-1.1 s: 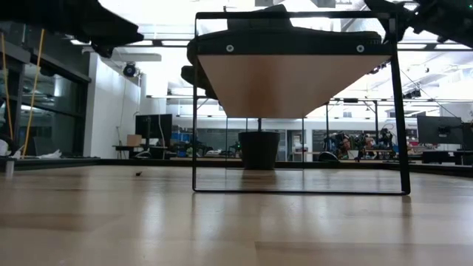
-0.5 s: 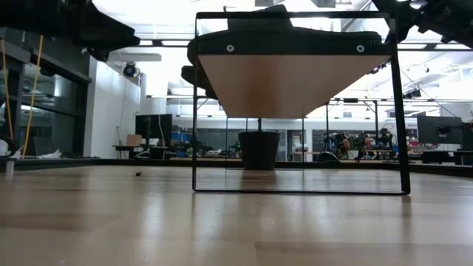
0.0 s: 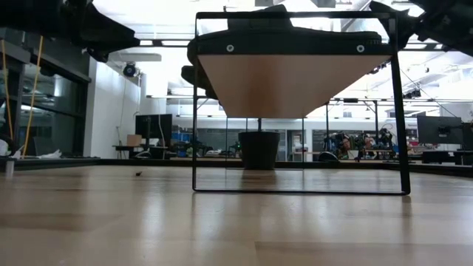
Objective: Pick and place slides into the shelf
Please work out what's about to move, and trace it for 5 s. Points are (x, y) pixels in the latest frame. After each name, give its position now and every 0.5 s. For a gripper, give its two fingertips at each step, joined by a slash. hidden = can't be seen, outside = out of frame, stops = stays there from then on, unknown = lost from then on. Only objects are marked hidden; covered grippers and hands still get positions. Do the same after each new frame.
robot's left gripper: (143, 37)/(140, 31) (143, 37)/(140, 31) (134, 35)/(130, 29) (127, 38)/(124, 31) (128, 48)/(125, 42) (128, 54)/(124, 48) (128, 58)/(123, 53) (128, 59)/(123, 55) (129, 65)/(124, 61) (129, 68)/(124, 66) (129, 69)/(124, 66)
robot's right gripper: outside/(369, 5) outside/(369, 6) outside/(367, 10) outside/(366, 11) outside/(363, 17) outside/(363, 18) (369, 27)/(357, 42) (370, 76)/(358, 86) (372, 94)/(360, 100) (372, 93)/(362, 104) (371, 93)/(362, 105)

